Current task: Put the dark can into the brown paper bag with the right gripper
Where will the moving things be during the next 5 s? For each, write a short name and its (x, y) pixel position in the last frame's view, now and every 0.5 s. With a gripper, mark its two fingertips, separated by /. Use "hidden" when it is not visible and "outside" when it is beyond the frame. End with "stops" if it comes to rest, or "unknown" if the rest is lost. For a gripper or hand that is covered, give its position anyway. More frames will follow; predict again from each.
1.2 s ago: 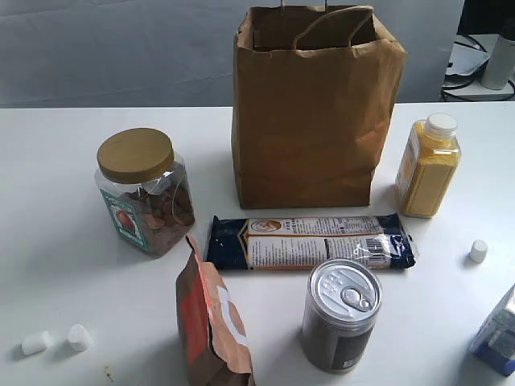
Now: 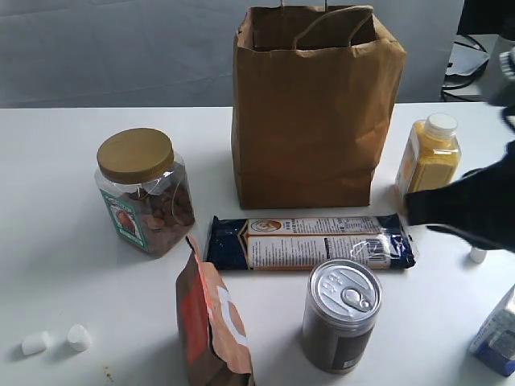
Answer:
dark can with silver pull-tab lid: (341, 316) (341, 316) (341, 316) (345, 318) (343, 196) (339, 25) hidden (330, 14) hidden hidden hidden
robot's right gripper: (429, 219)/(430, 219) (306, 266)/(389, 258) (304, 293)/(383, 283) (308, 312)/(374, 303) (282, 263)/(346, 251) outside outside outside (295, 21)/(347, 13) (300, 11)/(352, 4) (293, 3)/outside

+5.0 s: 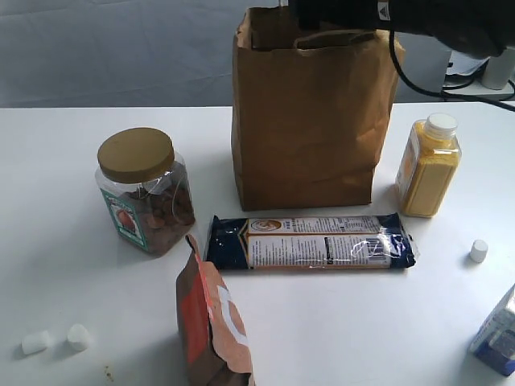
robot's right gripper: (293, 3)/outside outside outside outside outside outside outside outside stops

